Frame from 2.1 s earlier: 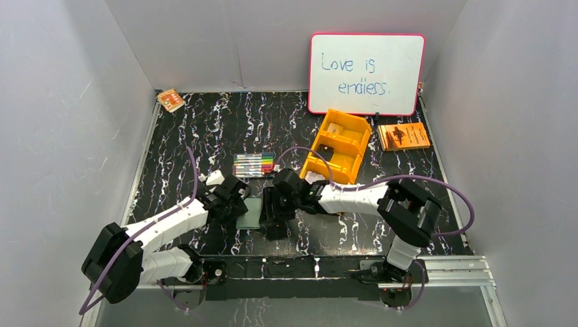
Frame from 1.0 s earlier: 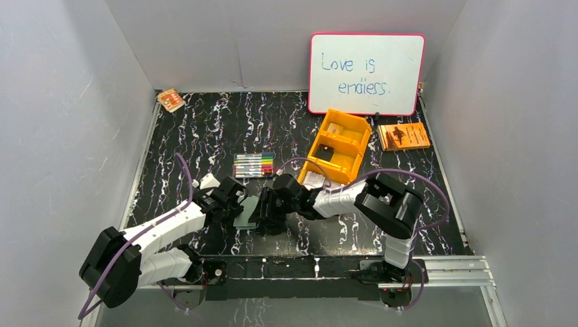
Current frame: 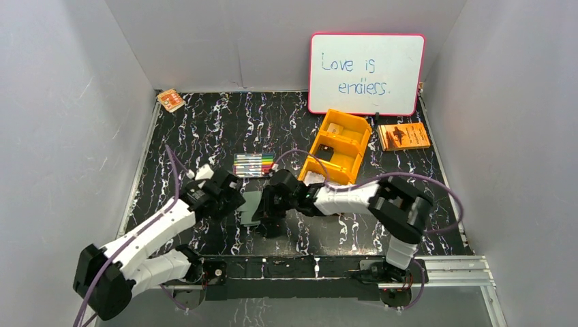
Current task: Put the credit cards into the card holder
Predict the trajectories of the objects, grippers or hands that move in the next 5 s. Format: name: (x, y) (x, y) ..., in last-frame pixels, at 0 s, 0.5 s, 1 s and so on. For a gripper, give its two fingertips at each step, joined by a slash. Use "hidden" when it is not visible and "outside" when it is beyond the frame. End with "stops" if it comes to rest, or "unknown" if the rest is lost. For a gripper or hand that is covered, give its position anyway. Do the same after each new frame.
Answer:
green card holder: (254, 209) (272, 135) (287, 123) (289, 118) (282, 119) (278, 121) (275, 124) (272, 128) (273, 146) (274, 165) (275, 179)
robot's left gripper: (225, 214)/(241, 202) (204, 150)/(225, 133) (241, 134)/(259, 119) (257, 135)/(272, 121) (262, 132)/(277, 116) (271, 127)/(280, 118) (280, 123)/(282, 121) (260, 130)/(262, 128) (246, 158)/(249, 158) (267, 178)/(269, 178) (269, 180)/(271, 180)
robot's right gripper: (254, 218)/(256, 218) (286, 151)/(287, 149) (301, 125)/(302, 123) (300, 119)/(301, 117) (296, 120)/(296, 119) (298, 120)/(299, 119) (298, 122)/(298, 121) (275, 155)/(285, 130) (287, 125)/(307, 105) (288, 152)/(293, 137) (288, 158)/(291, 148)

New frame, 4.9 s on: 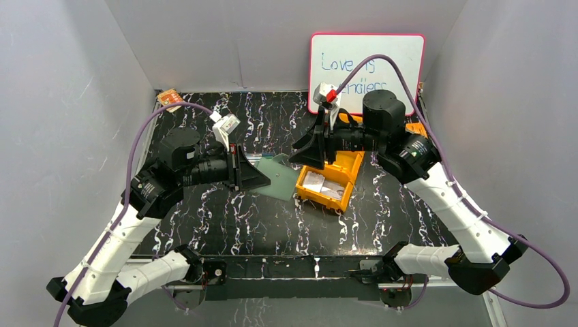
green card holder: (275, 179) (275, 179) (275, 179) (275, 179) (275, 179) (275, 178) (278, 173) (279, 171) stops
robot's left gripper: (268, 179)/(271, 180) (269, 179)/(271, 180) (269, 179)/(271, 180) (269, 180)/(272, 180) (270, 180)/(272, 180) (268, 177)/(271, 178) (272, 171)/(275, 171) stops
robot's right gripper: (289, 157)/(292, 146) (286, 157)/(290, 148) (285, 154)/(287, 150) (285, 153)/(285, 151) (284, 152)/(285, 151) (286, 154)/(286, 154) stops

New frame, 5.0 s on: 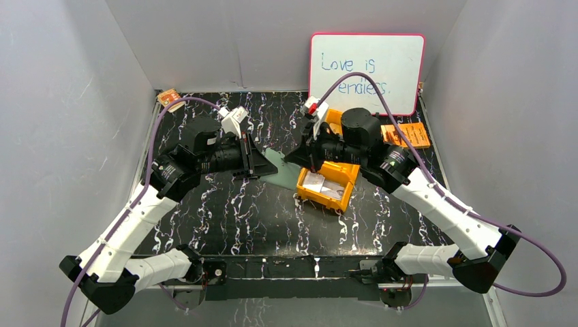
robot's left gripper: (275, 170)/(278, 169) (275, 170)/(278, 170) (275, 169)/(278, 169) (276, 169)/(278, 168) (278, 167)/(281, 165) (280, 165)/(282, 163) (280, 165)/(283, 164) (279, 166)/(282, 164) (280, 159)/(282, 157) (279, 160)/(281, 159) (274, 168)/(276, 167)
robot's right gripper: (284, 157)/(284, 157) (284, 158)/(284, 158) (284, 160)/(284, 160) (283, 160)/(283, 160) (284, 159)/(284, 159) (285, 158)/(285, 158) (284, 160)/(284, 160) (281, 162)/(281, 162) (278, 157)/(278, 157) (279, 158)/(279, 158) (282, 180)/(289, 169)

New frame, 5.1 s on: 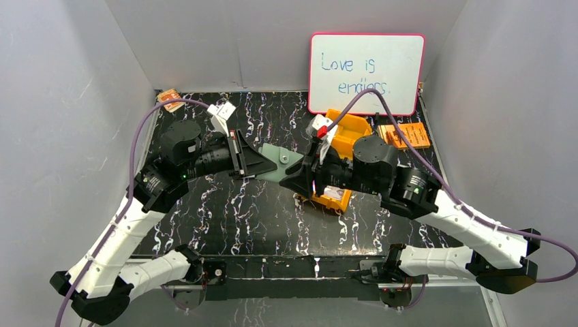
green card holder: (280, 165) (274, 174) (268, 182) (263, 191) (256, 179) (255, 167) (256, 161) (255, 150) stops
robot's left gripper: (275, 166)/(277, 165) (273, 173)/(275, 172) (268, 180)/(270, 181) (251, 195)/(252, 199) (256, 188)/(256, 195) (253, 170)/(257, 185) (254, 153)/(255, 163) (256, 151)/(257, 152) (249, 140)/(252, 139) (249, 145)/(252, 144) (249, 146)/(252, 145)
robot's right gripper: (279, 180)/(285, 171) (283, 171)/(292, 156) (286, 182)/(298, 159) (273, 203)/(277, 179) (260, 198)/(260, 196) (258, 178)/(258, 176) (257, 170)/(257, 168) (267, 176)/(272, 165) (279, 152)/(290, 141) (262, 144)/(272, 138) (266, 142)/(272, 138)

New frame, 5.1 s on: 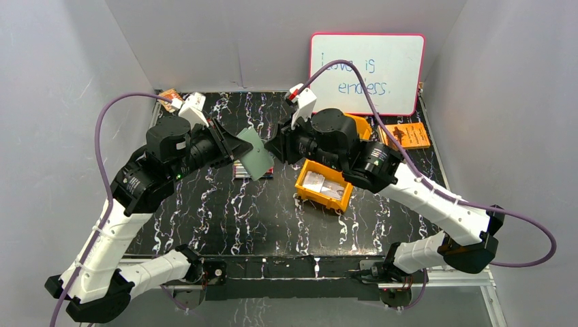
green card holder: (254, 153) (254, 153) (254, 153) (254, 154) (254, 154) (254, 154) (254, 153) (254, 153) (254, 150) (253, 153) (251, 195)
robot's left gripper: (249, 146)/(252, 145) (247, 146)/(250, 145) (248, 146)/(251, 144) (249, 146)/(252, 145) (251, 146)/(254, 145) (250, 147)/(254, 146) (253, 146)/(256, 145) (252, 146)/(255, 145) (252, 141)/(255, 140) (249, 148)/(252, 147) (245, 199)/(248, 198)
robot's right gripper: (265, 144)/(269, 141) (267, 144)/(267, 144) (264, 149)/(264, 149) (261, 151)/(261, 151) (261, 148)/(261, 148) (260, 150)/(260, 150) (260, 149)/(260, 149) (258, 150)/(258, 150) (256, 149)/(256, 149) (249, 163)/(257, 156) (284, 179)/(299, 169)

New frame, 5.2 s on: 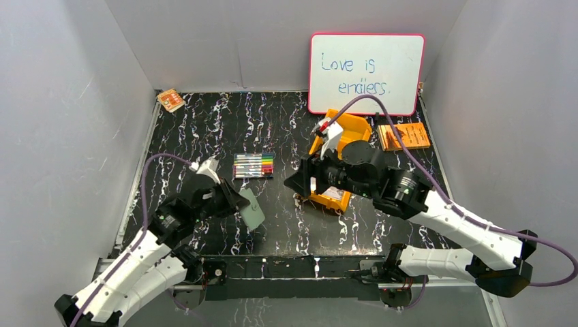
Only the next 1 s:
green card holder: (250, 209) (244, 218) (239, 226)
robot's left gripper: (246, 202)/(249, 200) (236, 215)/(244, 211) (218, 212)/(238, 198)
robot's right gripper: (284, 181)/(299, 170) (286, 188)/(301, 179) (294, 178)/(316, 171)

